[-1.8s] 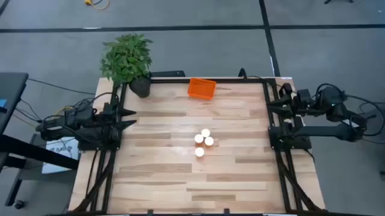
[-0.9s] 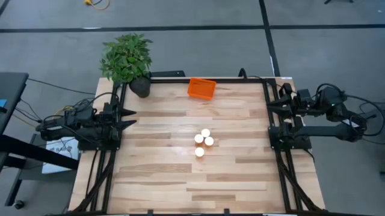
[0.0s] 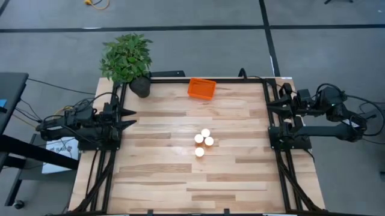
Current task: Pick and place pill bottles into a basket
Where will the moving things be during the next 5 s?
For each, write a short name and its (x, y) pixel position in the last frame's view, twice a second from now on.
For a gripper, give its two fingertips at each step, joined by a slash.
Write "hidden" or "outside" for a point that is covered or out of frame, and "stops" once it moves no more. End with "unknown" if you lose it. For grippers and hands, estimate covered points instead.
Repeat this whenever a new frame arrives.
robot's left gripper: (137, 113)/(137, 120) (135, 109)/(135, 115) (134, 100)/(136, 105) (149, 110)/(151, 117) (152, 111)/(154, 117) stops
robot's right gripper: (267, 107)/(266, 105) (273, 92)/(273, 89) (258, 70)/(259, 68) (219, 99)/(220, 97) (221, 124)/(224, 118) (222, 144)/(224, 135) (218, 147)/(220, 138) (212, 148)/(215, 140) (209, 147)/(212, 138) (207, 148)/(209, 139) (206, 147)/(208, 138)

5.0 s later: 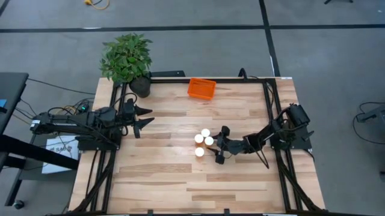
amber pill bottle with white cap: (209, 143) (209, 144) (213, 135) (215, 99) (214, 87) (212, 81) (209, 83) (207, 86) stops
robot's right gripper: (206, 147)/(208, 138) (207, 145)/(208, 141) (210, 141)/(211, 135) (213, 98)/(215, 93) (205, 82)/(208, 79) (208, 83)/(211, 79) (207, 86)/(211, 82) (206, 87)/(211, 81) (204, 103)/(207, 94) (211, 130)/(212, 120) (210, 137)/(212, 128)

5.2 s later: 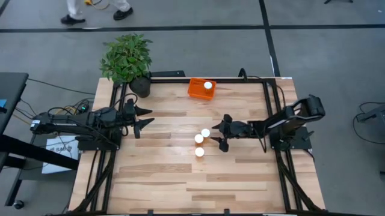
amber pill bottle with white cap: (205, 134) (205, 134) (205, 134) (205, 132) (205, 131) (203, 111) (202, 90) (202, 87) (204, 89) stops
robot's right gripper: (210, 137)/(211, 128) (207, 139)/(208, 130) (205, 138)/(205, 128) (205, 136)/(205, 130) (204, 133)/(205, 127) (205, 110)/(206, 105) (200, 88)/(202, 83) (200, 89)/(203, 85) (203, 89)/(206, 85) stops

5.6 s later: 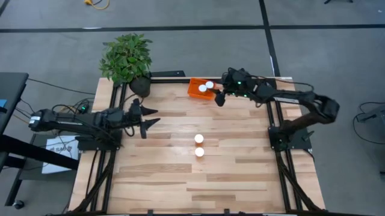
robot's left gripper: (159, 111)/(161, 118) (176, 116)/(178, 123) (182, 125)/(183, 132) (185, 131)/(185, 139) (191, 135)/(190, 143) (194, 135)/(193, 143) (198, 135)/(196, 143) (199, 133)/(198, 141) (199, 131)/(198, 139) (198, 130)/(198, 139) (203, 129)/(201, 140)
robot's right gripper: (210, 89)/(213, 81) (221, 94)/(224, 86) (222, 101)/(225, 93) (222, 103)/(224, 95) (222, 104)/(225, 96) stops

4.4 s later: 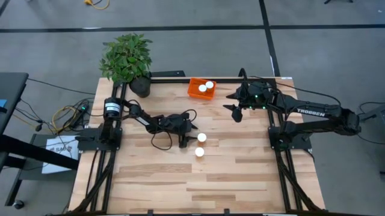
robot's left gripper: (198, 129)/(198, 138) (202, 128)/(201, 140) (205, 129)/(203, 141) (207, 132)/(204, 143) (210, 132)/(206, 143) stops
robot's right gripper: (223, 105)/(226, 98) (223, 106)/(226, 98) (223, 106)/(226, 98) (223, 107)/(226, 99) (224, 107)/(226, 99) (224, 107)/(226, 99) (224, 107)/(226, 99) (225, 110)/(228, 102) (226, 124)/(227, 116) (219, 135)/(219, 130) (215, 135)/(215, 135)

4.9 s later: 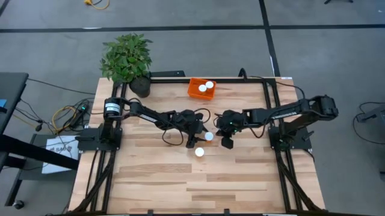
amber pill bottle with white cap: (209, 138) (208, 138) (206, 137) (206, 137) (206, 132) (202, 111) (193, 87) (191, 79) (195, 80) (196, 88) (196, 88)
robot's left gripper: (209, 133)/(206, 141) (209, 132)/(207, 141) (209, 132)/(206, 141) (209, 133)/(207, 140) (209, 130)/(208, 137) (205, 103)/(205, 111) (193, 80)/(196, 87) (193, 74)/(195, 81) (197, 74)/(199, 81) (196, 75)/(199, 82) (196, 78)/(199, 85)
robot's right gripper: (216, 135)/(216, 134) (214, 137)/(214, 137) (211, 136)/(211, 136) (211, 136)/(211, 136) (215, 133)/(215, 133) (222, 122)/(222, 122) (227, 111)/(227, 111) (232, 104)/(232, 104) stops

